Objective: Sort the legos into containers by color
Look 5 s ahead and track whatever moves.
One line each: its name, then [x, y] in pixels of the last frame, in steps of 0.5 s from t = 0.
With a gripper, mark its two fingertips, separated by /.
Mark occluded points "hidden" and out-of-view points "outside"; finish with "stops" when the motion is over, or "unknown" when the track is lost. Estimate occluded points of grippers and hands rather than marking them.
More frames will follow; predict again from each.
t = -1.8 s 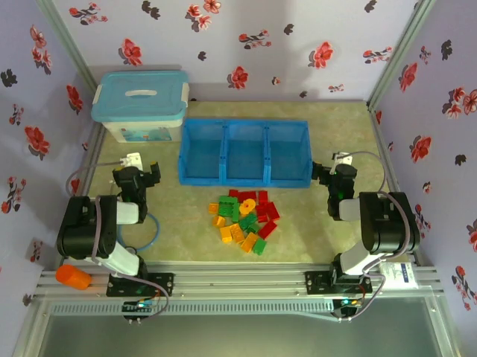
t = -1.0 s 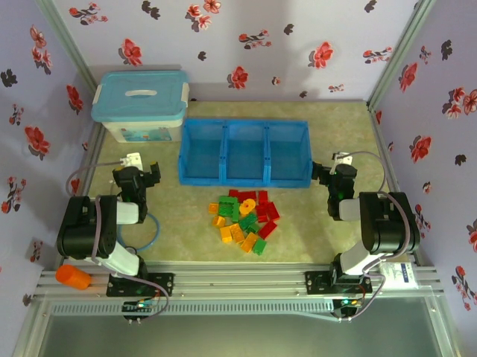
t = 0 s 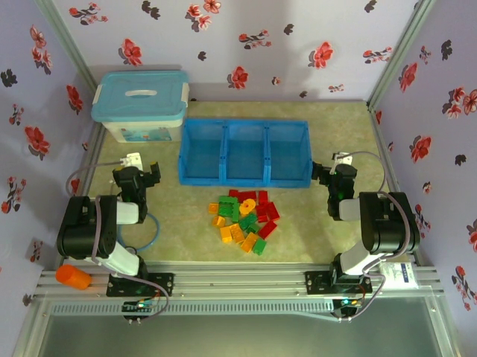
robot's left gripper: [125, 168]/[151, 163] [121, 145]/[149, 136] [178, 178]/[201, 176] [200, 216]/[219, 218] [207, 219]/[224, 220] [210, 218]/[226, 220] [211, 218]/[226, 220] [212, 219]/[224, 220] [211, 219]/[220, 219] [202, 208]/[211, 208] [194, 161]/[203, 160]
robot's right gripper: [319, 163]/[343, 167] [327, 135]/[354, 143] [311, 171]/[335, 184] [294, 197]/[314, 203] [288, 206]/[306, 210] [285, 204]/[302, 208] [282, 202]/[298, 206] [279, 203]/[295, 206] [279, 204]/[295, 208] [278, 205]/[294, 209] [273, 208]/[289, 211]

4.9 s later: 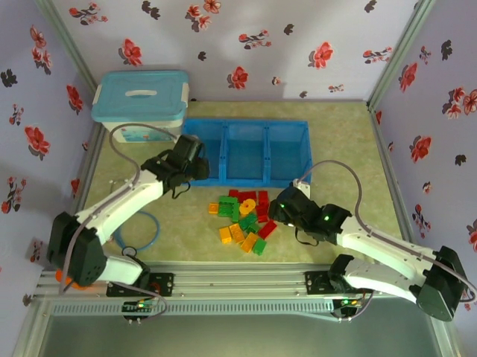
orange square brick: [225, 235] [225, 235] [225, 235] [225, 235] hidden hidden hidden hidden hidden [209, 158] [212, 157]
robot's left gripper: [194, 168]/[204, 167] [186, 156]/[208, 153] [179, 168]/[202, 165] [164, 197]/[186, 193] [161, 204]/[183, 199] [158, 206]/[181, 201] [158, 208]/[180, 203] [154, 207]/[176, 202] [151, 212]/[172, 205] [160, 217]/[181, 212] [187, 221]/[206, 222]
robot's right gripper: [274, 207]/[290, 210] [266, 209]/[283, 212] [245, 215]/[263, 214] [219, 230]/[235, 225] [217, 236]/[231, 231] [217, 238]/[230, 233] [214, 236]/[221, 233] [208, 216]/[216, 214] [201, 161]/[208, 160] [195, 151]/[216, 148] [221, 160]/[244, 156]

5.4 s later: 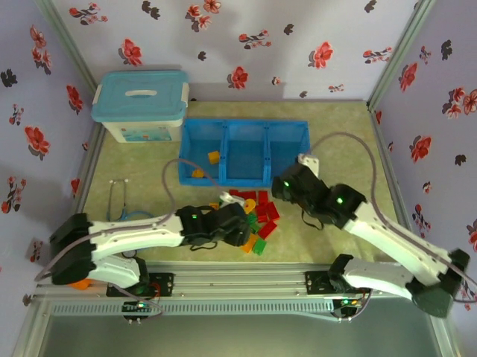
green square brick: [259, 246] [259, 246] hidden hidden hidden hidden hidden hidden hidden hidden [209, 172]
robot's left gripper: [227, 224]/[245, 231] [252, 231]/[269, 241] [253, 239]/[268, 248] [254, 241]/[267, 250] [258, 243]/[270, 251] [259, 244]/[269, 252] [259, 245]/[266, 251] [259, 231]/[266, 236] [228, 192]/[237, 194] [196, 170]/[204, 170] [195, 163]/[207, 163]
robot's right gripper: [279, 182]/[302, 184] [296, 194]/[318, 200] [294, 196]/[316, 202] [294, 195]/[315, 202] [296, 197]/[317, 203] [297, 198]/[317, 204] [297, 197]/[317, 204] [301, 196]/[320, 203] [303, 197]/[322, 204] [298, 201]/[318, 208] [294, 204]/[313, 210]

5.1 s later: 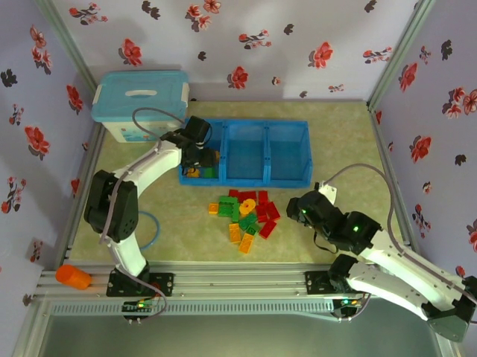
green square brick: [209, 172] [209, 172] [209, 172] [209, 172] [209, 172] [208, 171] [207, 170] hidden hidden [243, 167] [241, 173]
robot's left gripper: [194, 162]/[210, 161] [188, 160]/[207, 159] [179, 185]/[198, 184] [195, 159]/[210, 157] [199, 166]/[212, 166] [201, 170]/[214, 170] [201, 168]/[213, 168] [200, 166]/[209, 166] [218, 139]/[228, 139] [238, 151]/[256, 154] [223, 153]/[243, 155]
robot's right gripper: [294, 204]/[313, 210] [285, 209]/[305, 214] [271, 213]/[290, 216] [268, 208]/[288, 212] [271, 205]/[290, 209] [269, 204]/[289, 208] [269, 204]/[288, 208] [268, 203]/[287, 207] [304, 190]/[323, 197] [300, 203]/[321, 210] [277, 214]/[296, 220]

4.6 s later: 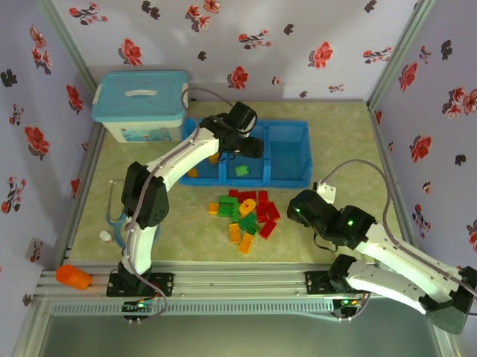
long red brick: [268, 229] [268, 229] [271, 228] [274, 226] [280, 208] [290, 164] [290, 164] [288, 170] stops
robot's left gripper: [239, 149]/[258, 152] [215, 162]/[234, 164] [192, 198]/[211, 198] [184, 208]/[202, 207] [189, 217]/[208, 218] [203, 229]/[221, 233] [229, 239]/[247, 246] [240, 245]/[257, 252] [243, 239]/[251, 242] [205, 167]/[213, 167] [198, 159]/[209, 159]
robot's right gripper: [296, 206]/[317, 212] [273, 217]/[291, 222] [264, 222]/[280, 227] [269, 224]/[276, 227] [291, 184]/[299, 188] [292, 150]/[299, 152] [282, 140]/[304, 145] [301, 162]/[323, 169] [300, 181]/[321, 189] [296, 209]/[315, 216] [289, 217]/[308, 222]

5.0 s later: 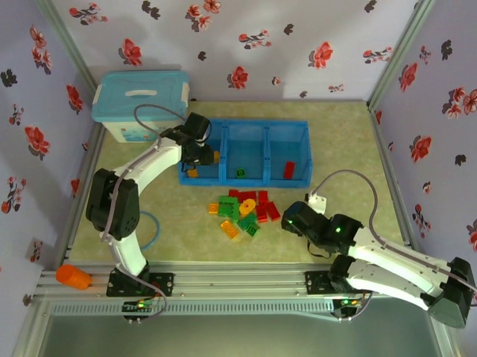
green square brick: [253, 229] [253, 229] hidden hidden hidden hidden hidden [237, 144] stops
robot's left gripper: [199, 160]/[209, 159] [189, 152]/[208, 152] [177, 201]/[195, 200] [170, 214]/[187, 212] [172, 215]/[189, 214] [184, 228]/[201, 228] [194, 230]/[212, 231] [210, 231]/[231, 233] [219, 231]/[237, 232] [222, 231]/[230, 231] [215, 185]/[223, 185]
robot's right gripper: [289, 217]/[309, 222] [275, 221]/[296, 223] [246, 228]/[265, 228] [251, 231]/[261, 230] [240, 200]/[247, 200] [239, 167]/[247, 166] [231, 157]/[252, 154] [255, 174]/[278, 174] [269, 190]/[289, 193] [268, 197]/[288, 200] [284, 202]/[304, 207]

